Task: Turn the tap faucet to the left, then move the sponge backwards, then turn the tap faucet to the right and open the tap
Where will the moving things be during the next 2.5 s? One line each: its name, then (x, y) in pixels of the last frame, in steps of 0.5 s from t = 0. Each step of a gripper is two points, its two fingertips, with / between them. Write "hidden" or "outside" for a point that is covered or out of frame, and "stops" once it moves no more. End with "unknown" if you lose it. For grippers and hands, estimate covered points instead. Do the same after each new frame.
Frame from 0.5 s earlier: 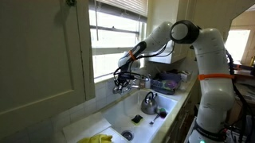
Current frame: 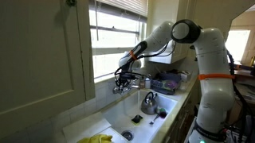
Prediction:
gripper: (122, 91)/(119, 90) (124, 90)/(118, 89) (130, 86)/(121, 86) (138, 82)/(130, 83) (143, 80)/(136, 81) (145, 80)/(139, 82)

